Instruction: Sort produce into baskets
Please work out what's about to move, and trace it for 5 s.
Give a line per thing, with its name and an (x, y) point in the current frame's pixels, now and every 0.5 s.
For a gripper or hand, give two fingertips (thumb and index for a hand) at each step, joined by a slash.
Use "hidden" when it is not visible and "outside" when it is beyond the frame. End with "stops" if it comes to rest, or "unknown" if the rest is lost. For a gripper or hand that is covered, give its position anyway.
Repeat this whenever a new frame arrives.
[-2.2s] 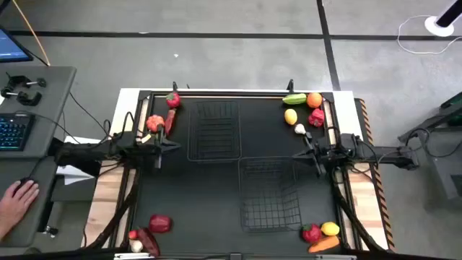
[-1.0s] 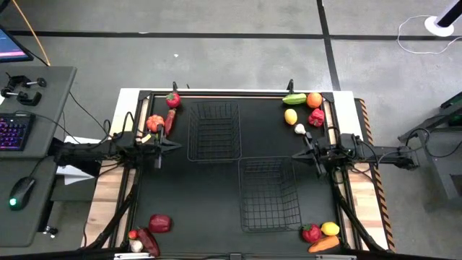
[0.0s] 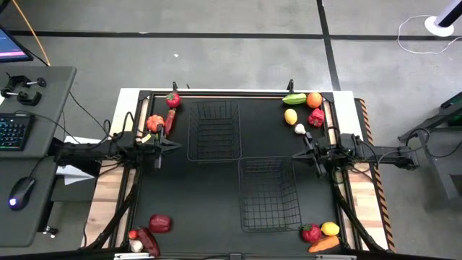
right gripper: (292, 157)/(292, 156) (292, 157)/(292, 156) (292, 157)/(292, 156) (292, 157)/(292, 156) (292, 157)/(292, 156) (292, 157)/(292, 156) (292, 157)/(292, 156) (300, 141)/(301, 140) (310, 121)/(312, 119) (302, 124)/(309, 120) (291, 134)/(304, 126)

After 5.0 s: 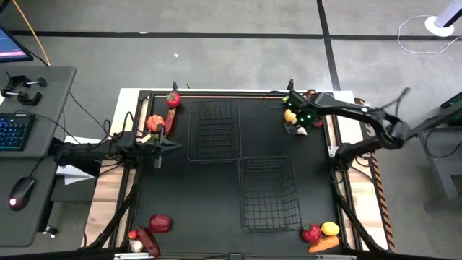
white garlic bulb: (300, 129) (300, 129) (300, 129) (294, 123) (268, 122) (229, 134) (223, 149) (220, 146) stops
right gripper: (291, 134)/(304, 126) (292, 138)/(306, 126) (293, 136)/(305, 127) (289, 128)/(297, 121) (265, 125)/(269, 119) (231, 130)/(230, 119) (250, 139)/(249, 119) (298, 172)/(299, 151) (322, 219)/(312, 202) (321, 234)/(305, 219) (317, 238)/(297, 222)

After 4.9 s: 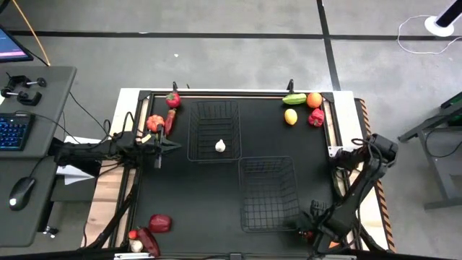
right gripper: (318, 238)/(297, 222) (316, 239)/(296, 222) (314, 235)/(295, 219) (316, 234)/(299, 220) (317, 233)/(302, 221) (317, 231)/(302, 219) (317, 231)/(302, 217) (318, 232)/(302, 220) (319, 232)/(302, 223) (319, 231)/(304, 223) (321, 227)/(307, 219)

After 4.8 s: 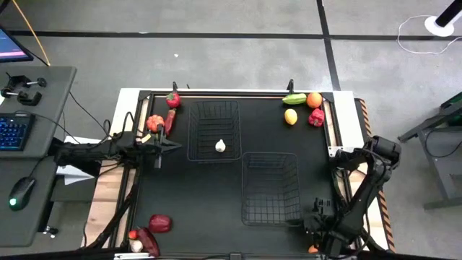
red strawberry: hidden hidden (313, 205) (282, 194) (271, 194) (260, 194) stops
smooth yellow mango: (291, 116) (291, 116) (291, 116) (291, 116) (291, 116) (291, 116) (291, 116) (291, 116) (291, 116) (289, 118) (277, 130)
right gripper: (319, 230)/(305, 223) (323, 221)/(310, 213) (318, 211)/(308, 201) (282, 203)/(284, 185) (271, 186)/(274, 168) (261, 170)/(263, 152) (265, 147)/(273, 133) (278, 119)/(295, 113) (281, 114)/(300, 113) (282, 118)/(296, 117) (273, 133)/(278, 127)

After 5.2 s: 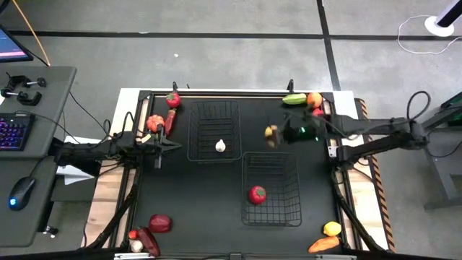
red strawberry: (257, 195) (257, 201) (257, 205) stops
smooth yellow mango: (271, 136) (276, 183) (276, 205) (274, 195) (276, 195) stops
right gripper: (268, 139)/(269, 132) (272, 167)/(270, 156) (277, 156)/(278, 144) (282, 109)/(296, 100) (288, 98)/(307, 98) (293, 96)/(310, 103) (294, 97)/(309, 106) (295, 98)/(308, 109) (296, 99)/(308, 112) (296, 100)/(307, 112) (287, 100)/(297, 106)
hand on the right: outside outside outside outside outside (294, 239)/(312, 241) (291, 235)/(309, 236) (293, 234)/(311, 237) (297, 235)/(314, 239) (299, 239)/(315, 242) (301, 251)/(316, 250)

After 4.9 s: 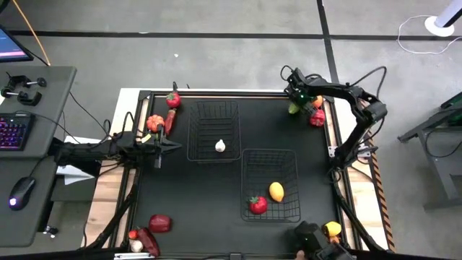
white garlic bulb: (220, 146) (220, 146) (220, 146) (214, 143) (209, 142) stops
green cucumber: (296, 104) (270, 100) (239, 121) (222, 144) (219, 153) stops
left gripper: (183, 145)/(183, 147) (183, 145)/(183, 147) (183, 145)/(183, 147) (183, 145)/(183, 147) (180, 140)/(180, 142) (175, 121)/(175, 123) (172, 113)/(172, 116) (170, 102)/(178, 106) (166, 104)/(182, 110) (165, 109)/(178, 112) (164, 113)/(175, 114)
right gripper: (292, 101)/(302, 108) (266, 96)/(273, 98) (234, 120)/(237, 117) (222, 123)/(221, 113) (231, 99)/(231, 84) (237, 76)/(243, 63) (234, 75)/(244, 64) (238, 88)/(249, 76) (241, 92)/(251, 79) stops

